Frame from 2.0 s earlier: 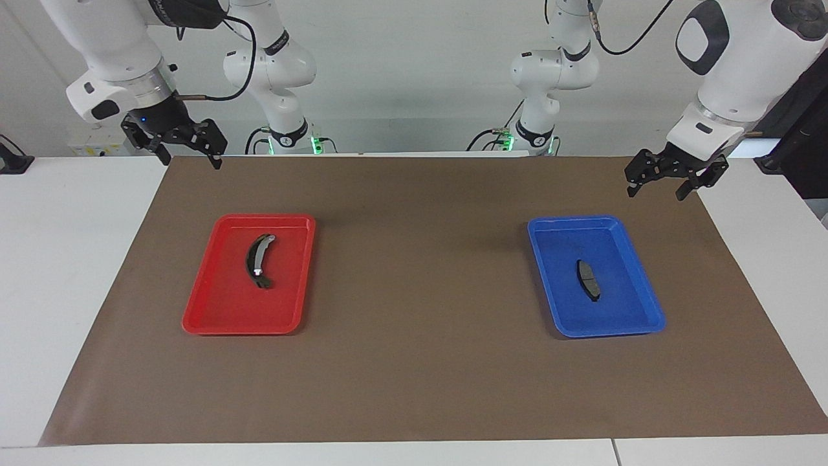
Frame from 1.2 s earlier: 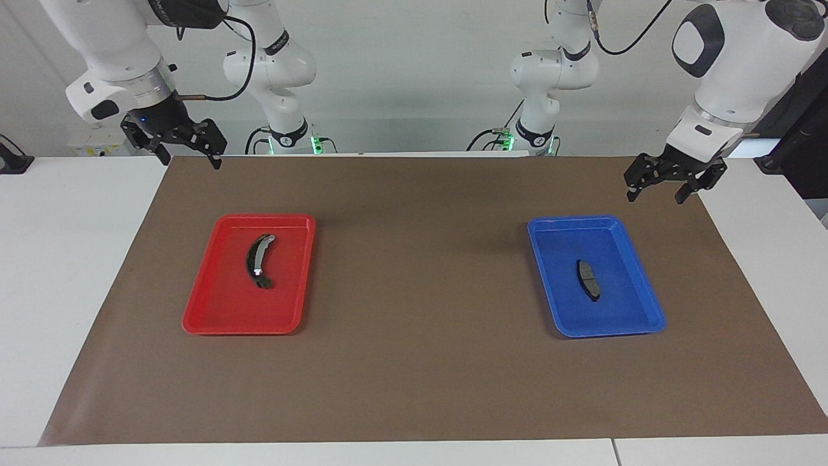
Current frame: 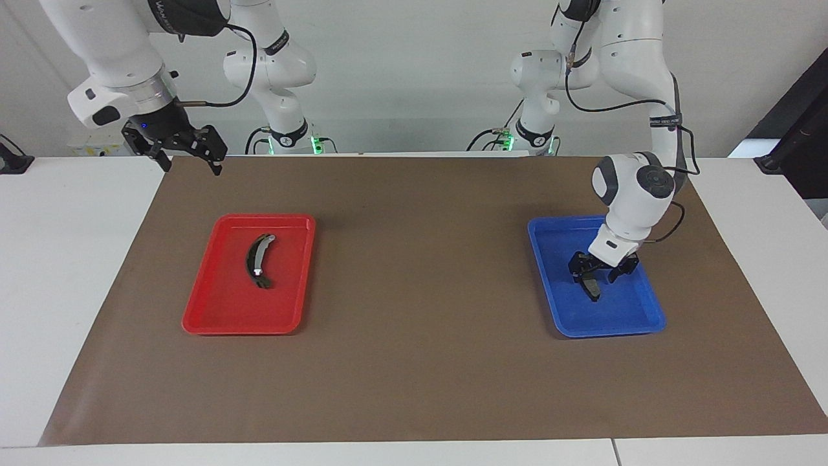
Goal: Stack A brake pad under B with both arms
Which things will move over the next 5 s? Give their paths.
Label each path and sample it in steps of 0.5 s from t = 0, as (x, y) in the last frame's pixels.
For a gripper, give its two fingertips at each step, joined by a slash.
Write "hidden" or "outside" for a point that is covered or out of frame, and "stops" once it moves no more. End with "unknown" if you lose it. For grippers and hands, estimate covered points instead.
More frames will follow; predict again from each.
small dark brake pad: (589, 280) (589, 279) (558, 268) (472, 262) (439, 273) stops
curved grey brake shoe: (260, 261) (260, 261) (260, 261) (260, 261) (260, 261) (260, 261) (258, 257) (289, 257) (363, 264) (411, 268) (432, 268)
robot's left gripper: (578, 279)/(611, 278) (583, 277)/(597, 277) (550, 265)/(565, 264) (450, 259)/(464, 258) (427, 273)/(449, 273) (467, 260)/(504, 259) (567, 245)/(606, 243) (644, 188)/(688, 188) (648, 171)/(692, 172) stops
robot's right gripper: (169, 167)/(215, 171) (184, 206)/(227, 206) (231, 255)/(268, 253) (234, 261)/(269, 258) (238, 263)/(272, 261) (248, 265)/(264, 264) (246, 262)/(262, 261) (273, 259)/(291, 257) (360, 263)/(378, 262) (396, 276)/(412, 274) (418, 272)/(434, 270)

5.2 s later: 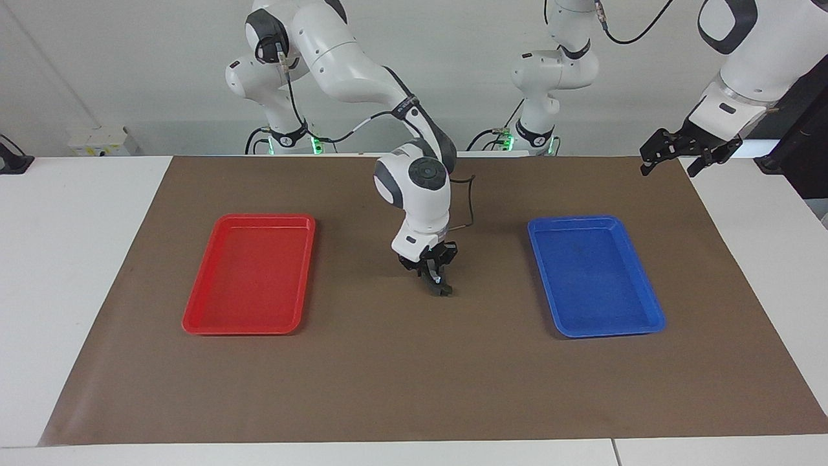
robot's right gripper: (419, 275)/(434, 272) (421, 276)/(437, 274) (421, 276)/(437, 274) (424, 274)/(439, 272) (424, 274)/(439, 272) (424, 274)/(439, 272) (414, 275)/(447, 270) (383, 276)/(421, 273) (287, 263)/(328, 268) (212, 241)/(253, 247) (165, 212)/(208, 218)

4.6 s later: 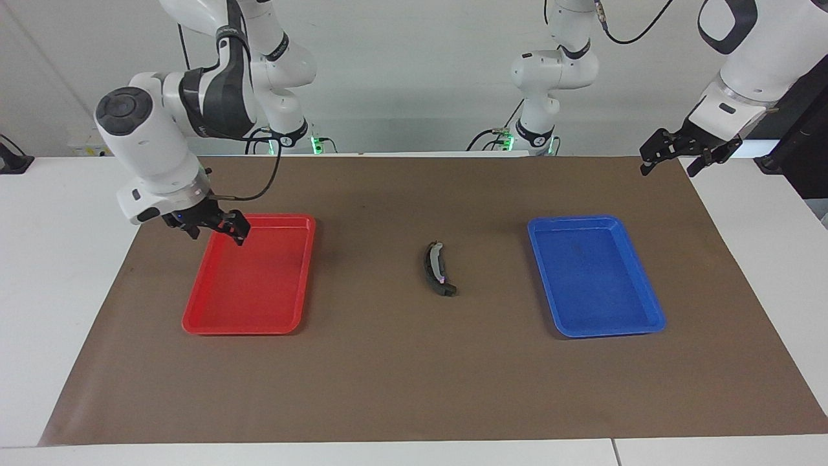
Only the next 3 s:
robot's right gripper: (197, 235)/(238, 241) (161, 200)/(205, 207) (163, 161)/(208, 166) (174, 167)/(220, 171) stops

